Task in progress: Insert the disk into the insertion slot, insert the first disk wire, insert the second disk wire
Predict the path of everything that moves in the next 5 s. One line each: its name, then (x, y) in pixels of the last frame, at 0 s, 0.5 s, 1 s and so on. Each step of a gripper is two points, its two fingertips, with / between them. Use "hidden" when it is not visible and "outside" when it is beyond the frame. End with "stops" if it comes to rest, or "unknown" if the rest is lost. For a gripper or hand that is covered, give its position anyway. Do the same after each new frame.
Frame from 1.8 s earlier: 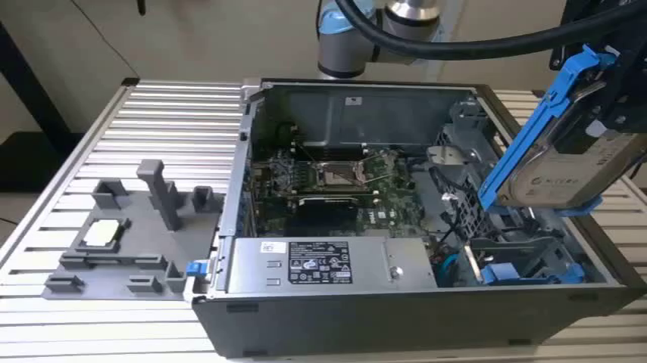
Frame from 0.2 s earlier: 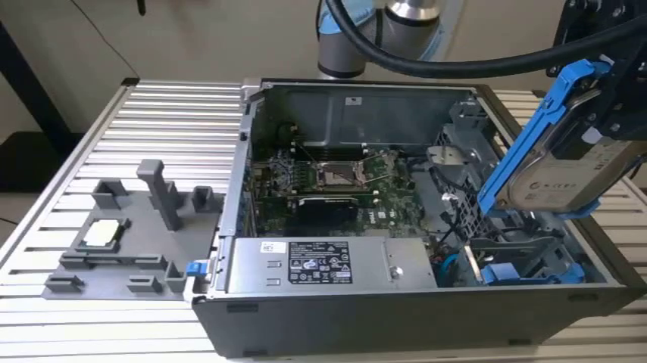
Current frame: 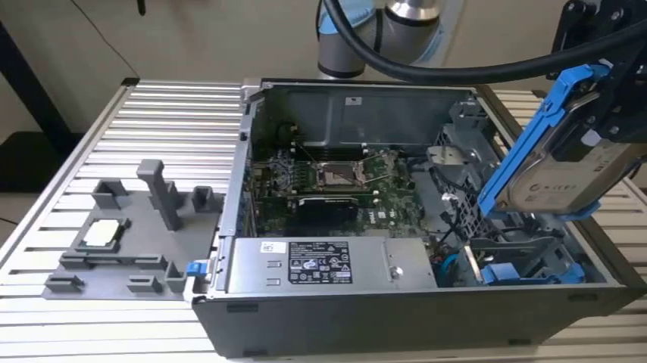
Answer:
hard disk in blue caddy: (584, 149) (583, 156) (582, 163) (580, 168) (578, 173) (576, 178) (572, 184) (568, 189) (567, 193) (564, 196) (561, 200)
gripper: (549, 141)/(564, 159) (547, 148)/(562, 166) (546, 154)/(561, 172) (547, 159)/(562, 177) (547, 165)/(562, 183) (545, 170)/(559, 189) (541, 176)/(555, 194) (538, 181)/(551, 199) (537, 184)/(551, 202) (536, 187)/(549, 206) (533, 190)/(546, 209)

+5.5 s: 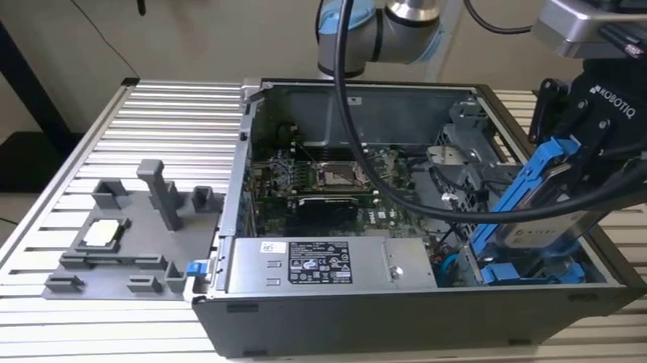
hard disk in blue caddy: (559, 203) (557, 206) (555, 209) (552, 213) (549, 217) (546, 221) (536, 231) (526, 240) (516, 250) (507, 260) (501, 268)
gripper: (531, 192)/(544, 211) (530, 195)/(542, 214) (530, 198)/(542, 216) (529, 200)/(542, 219) (526, 205)/(537, 223) (521, 210)/(533, 228) (517, 215)/(528, 233) stops

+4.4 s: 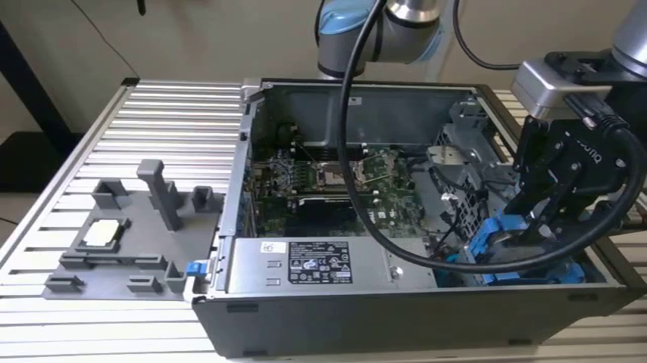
hard disk in blue caddy: (508, 258) (502, 266) (495, 274) stops
gripper: (515, 214)/(529, 238) (515, 213)/(529, 238) (520, 206)/(535, 231) (525, 203)/(541, 227) (537, 202)/(553, 225) (549, 199)/(566, 222) (544, 191)/(560, 213) (542, 187)/(558, 209) (541, 185)/(558, 207) (542, 182)/(560, 204) (539, 180)/(556, 201)

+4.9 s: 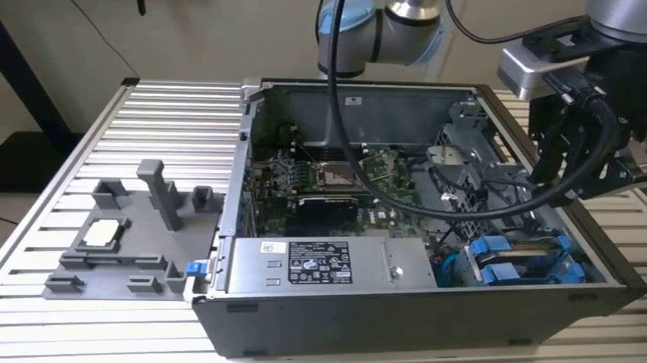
gripper: (540, 180)/(557, 202) (536, 181)/(553, 202) (533, 181)/(550, 202) (533, 181)/(551, 202) (533, 182)/(550, 202) (534, 182)/(550, 202) (539, 189)/(544, 196) (539, 189)/(544, 195) (539, 189)/(544, 195) (540, 191)/(545, 197) (543, 194)/(548, 200)

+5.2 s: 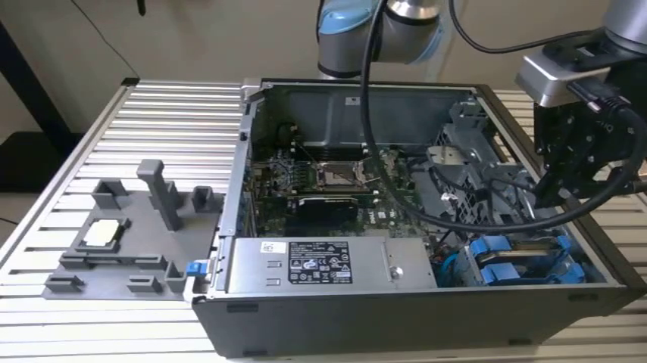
gripper: (544, 195)/(549, 201) (546, 198)/(551, 205) (549, 202)/(554, 208) (552, 206)/(558, 213) (555, 210)/(561, 217) (554, 211)/(559, 218) (554, 212)/(558, 219) (554, 212)/(558, 219) (555, 217)/(559, 224) (554, 219)/(559, 226) (551, 222)/(555, 228)

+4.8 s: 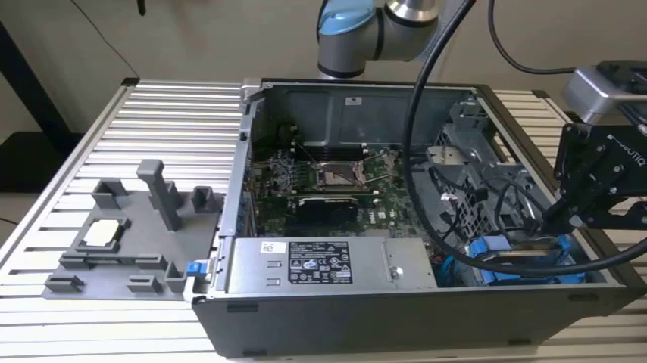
gripper: (552, 220)/(557, 227) (549, 224)/(553, 231) (546, 226)/(550, 233) (544, 226)/(548, 233) (543, 227)/(547, 233) (542, 228)/(546, 234) stops

